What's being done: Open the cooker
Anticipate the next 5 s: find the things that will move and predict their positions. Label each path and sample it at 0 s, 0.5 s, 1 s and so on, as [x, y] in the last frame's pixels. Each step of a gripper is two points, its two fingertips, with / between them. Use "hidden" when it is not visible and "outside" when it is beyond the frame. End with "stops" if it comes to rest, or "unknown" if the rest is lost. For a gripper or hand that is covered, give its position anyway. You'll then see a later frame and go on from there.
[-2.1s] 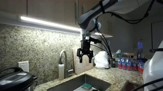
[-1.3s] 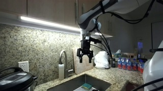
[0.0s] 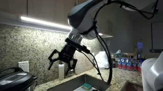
gripper: [65, 75]/[49, 70] [41, 68]/[25, 57] [17, 63]/[4, 49] [10, 67]/outside [14, 72]/[4, 58] [11, 63]/[3, 49] [4, 66]/outside [4, 63]/outside [7, 65]/[1, 50] [9, 67]/[7, 53] [7, 69]/[5, 55]

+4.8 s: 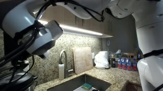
black cooker lid: [12, 80] [12, 80] [12, 80] [12, 80] [12, 80] [12, 80] [12, 80] [12, 80] [12, 80] [10, 80] [9, 80]
gripper: [11, 70]/[10, 56] outside outside outside [7, 72]/outside [7, 72]/outside [11, 72]/[2, 57] [10, 73]/[1, 60] [1, 74]/outside outside outside

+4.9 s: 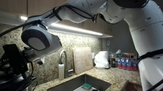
black cooker lid: [9, 80] [9, 80] [8, 80] [7, 79] [7, 79] [6, 78] [6, 75] [6, 72] [6, 69] [7, 69] [8, 70]

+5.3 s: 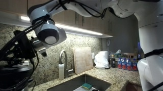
black cooker lid: [9, 73] [11, 71] [17, 69] [27, 66] [39, 64] [52, 62] [62, 60] [65, 60] [69, 61] [75, 61] [84, 56]
gripper: outside [4, 60]/[3, 59] [15, 58]/[15, 57] [26, 55]/[26, 54] [37, 52]/[37, 51] [51, 53]/[50, 53] [60, 53]/[60, 53] [64, 53]/[63, 53] [64, 57]/[64, 56] [71, 56]/[71, 56] [82, 50]/[81, 50]

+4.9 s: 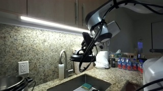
black cooker lid: [83, 56] [92, 54] [101, 51] [105, 50] [106, 50] [108, 50] [109, 49] [111, 49] [112, 50] [113, 52] [113, 53]
gripper: [80, 51]/[80, 50] [90, 48]/[90, 48] [99, 46]/[99, 46] [104, 46]/[104, 45] [104, 46]/[104, 46] [106, 49]/[106, 48] [108, 46]/[108, 46] [110, 45]/[110, 44] [111, 47]/[111, 47] [112, 48]/[112, 47] [112, 49]/[112, 48]

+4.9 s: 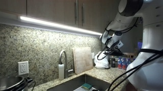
black cooker lid: [114, 52] [113, 54] [113, 55] [111, 58] [110, 62] [110, 65] [110, 69] [110, 71] [110, 72] [111, 73] [112, 73]
gripper: [112, 48]/[112, 48] [111, 50]/[111, 50] [111, 51]/[111, 51] [111, 55]/[111, 55] [108, 59]/[108, 59] [108, 63]/[108, 63] [109, 65]/[109, 65] [109, 67]/[109, 67] [109, 68]/[109, 67] [110, 69]/[108, 66] [111, 70]/[109, 64]

